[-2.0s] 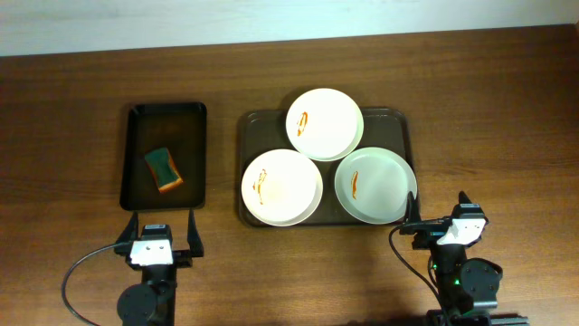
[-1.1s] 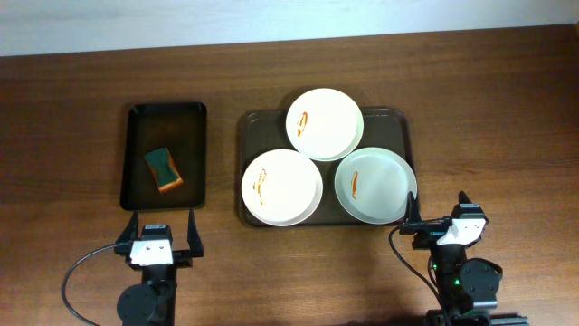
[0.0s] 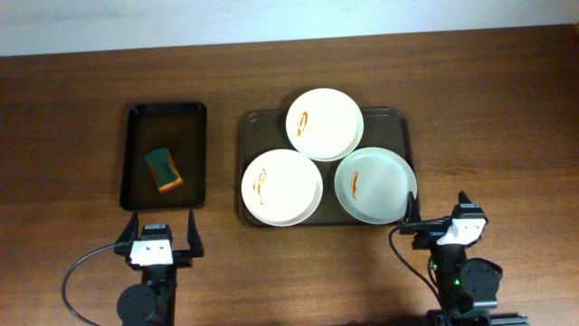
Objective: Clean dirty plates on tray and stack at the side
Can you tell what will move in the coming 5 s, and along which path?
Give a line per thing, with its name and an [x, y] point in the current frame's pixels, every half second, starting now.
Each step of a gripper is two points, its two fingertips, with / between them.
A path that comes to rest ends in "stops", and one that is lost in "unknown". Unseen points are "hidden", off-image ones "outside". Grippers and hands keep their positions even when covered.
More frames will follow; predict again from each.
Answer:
green and orange sponge: [164, 169] [164, 169] [164, 169] [164, 169] [163, 170] [161, 172] [159, 173] [158, 176] [160, 170] [170, 143] [243, 159]
robot's left gripper: [138, 213]/[189, 210] [139, 212]/[189, 210] [153, 184]/[209, 201] [148, 132]/[192, 131] [144, 182]/[175, 170] [154, 187]/[171, 180] [156, 169]/[166, 165] [159, 176]/[159, 176] [151, 144]/[151, 144] [165, 162]/[165, 162] [266, 174]/[266, 174]

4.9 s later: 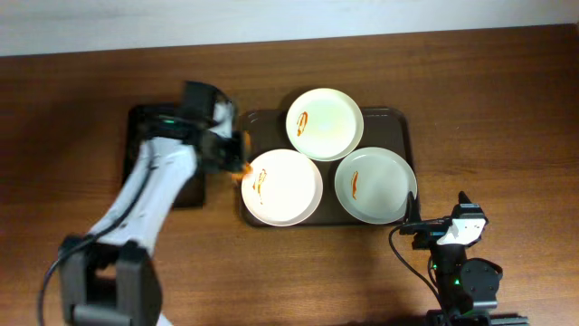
green and orange sponge: [240, 157] [258, 170] [275, 182] [286, 190] stops
robot's left gripper: [239, 155]/[239, 155] [268, 184]/[303, 184] [209, 157]/[255, 151] [206, 161]/[253, 155] [205, 165]/[252, 159] [206, 164]/[252, 158] [203, 163]/[250, 157] [203, 163]/[249, 158] [202, 165]/[249, 159] [202, 167]/[249, 161] [244, 186]/[271, 185]
robot's right gripper: [412, 194]/[459, 193] [412, 194]/[459, 193] [412, 193]/[459, 192] [376, 210]/[404, 186] [361, 164]/[392, 152] [365, 165]/[413, 169] [315, 176]/[336, 175] [312, 189]/[324, 187] [318, 186]/[326, 185] [320, 188]/[323, 188] [320, 190]/[321, 190]

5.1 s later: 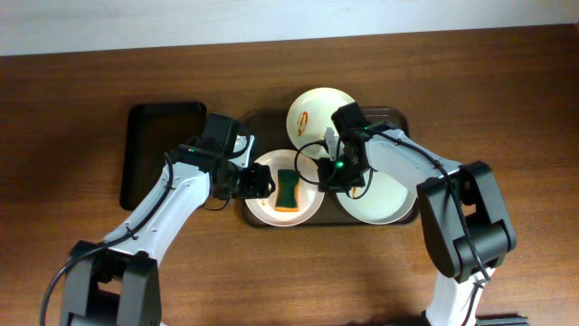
green and orange sponge: [288, 190] [288, 190] [287, 190] [286, 191] [285, 192] hidden hidden [220, 145] [200, 156] [182, 169] [177, 170]
robot's left gripper: [247, 189]/[274, 188] [256, 184]/[292, 185] [265, 190]/[297, 192] [286, 191]/[296, 192] [277, 184]/[278, 184] [254, 183]/[254, 183] [269, 193]/[269, 193] [230, 174]/[230, 174] [190, 158]/[190, 158] [175, 161]/[177, 161] [145, 143]/[188, 131]
robot's right gripper: [320, 190]/[321, 190] [319, 189]/[321, 189] [319, 189]/[321, 189] [319, 189]/[321, 189] [319, 190]/[321, 190] [318, 190]/[319, 190] [318, 190]/[320, 190] [314, 192]/[314, 192] [317, 178]/[317, 178] [303, 178]/[319, 176] [295, 179]/[318, 174]

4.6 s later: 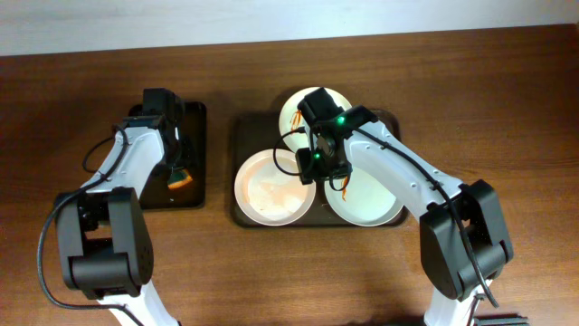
pale pink plate: [275, 187] [274, 187] [273, 188] [271, 188] [298, 169] [319, 153] [370, 148] [442, 149] [456, 149] stops
cream plate: [318, 123] [318, 123] [318, 123] [318, 123] [318, 123] [318, 123] [318, 123] [318, 123] [318, 123] [299, 142] [281, 175]
robot's left gripper: [168, 167]/[190, 161] [145, 144]/[188, 132] [145, 145]/[188, 134] [145, 145]/[188, 134] [145, 145]/[188, 134] [145, 145]/[188, 134] [145, 145]/[188, 134] [145, 146]/[188, 134] [151, 145]/[193, 133] [152, 146]/[195, 134] [152, 159]/[193, 148]
robot's right gripper: [301, 179]/[320, 176] [296, 182]/[317, 178] [302, 184]/[311, 182] [308, 182]/[308, 182] [327, 142]/[327, 142] [320, 138]/[320, 138] [478, 147]/[478, 147] [456, 134]/[489, 159] [328, 122]/[358, 124] [306, 164]/[307, 164] [315, 182]/[316, 182]

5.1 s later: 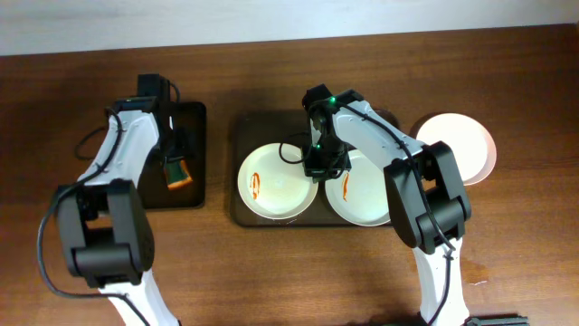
green and orange sponge: [175, 168] [175, 171] [172, 160] [168, 134] [206, 141] [260, 168] [258, 178] [242, 156] [264, 181] [204, 159] [172, 154]
cream plate: [278, 181] [278, 181] [278, 181] [279, 182] [278, 181] [278, 180] [277, 180] [274, 179] [274, 179] [276, 179] [293, 158]
robot's left gripper: [156, 163]/[189, 155] [169, 172]/[182, 169] [175, 173]/[175, 173] [177, 153]/[177, 153] [175, 144]/[175, 144] [274, 175]/[274, 175] [246, 182]/[246, 182] [240, 145]/[240, 145] [272, 178]/[272, 178] [218, 129]/[218, 129] [172, 153]/[174, 152]
robot's right gripper: [315, 182]/[316, 182] [315, 182]/[316, 182] [315, 182]/[316, 182] [316, 183]/[316, 183] [315, 182]/[316, 182] [314, 180]/[315, 180] [314, 180]/[314, 180] [312, 181]/[312, 181] [312, 181]/[313, 181] [315, 182]/[315, 182] [318, 166]/[318, 166]

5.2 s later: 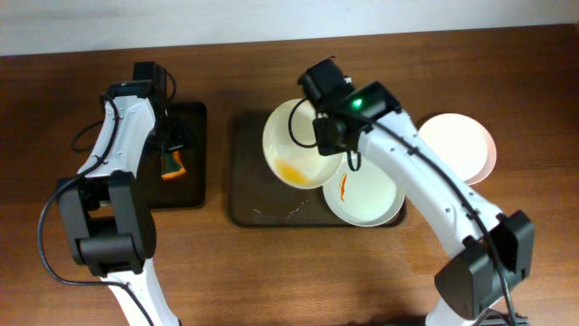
cream plate: [304, 144] [384, 119] [489, 122] [455, 148] stops
pale green plate: [364, 187] [364, 187] [364, 187] [364, 187] [364, 187] [339, 175] [323, 168] [315, 175] [311, 179] stops
robot's left gripper: [149, 159]/[189, 147] [149, 159]/[189, 147] [149, 159]/[189, 147] [149, 159]/[189, 147] [149, 159]/[189, 147] [149, 159]/[189, 147] [149, 159]/[189, 147] [149, 158]/[189, 147] [152, 165]/[189, 152] [172, 173]/[172, 173] [173, 158]/[174, 158]
robot's right gripper: [342, 137]/[342, 137] [341, 127]/[341, 127] [521, 148]/[521, 148] [430, 162]/[450, 176] [383, 201]/[400, 209] [349, 198]/[363, 202] [354, 172]/[372, 178] [351, 178]/[352, 178] [348, 180]/[348, 180] stops

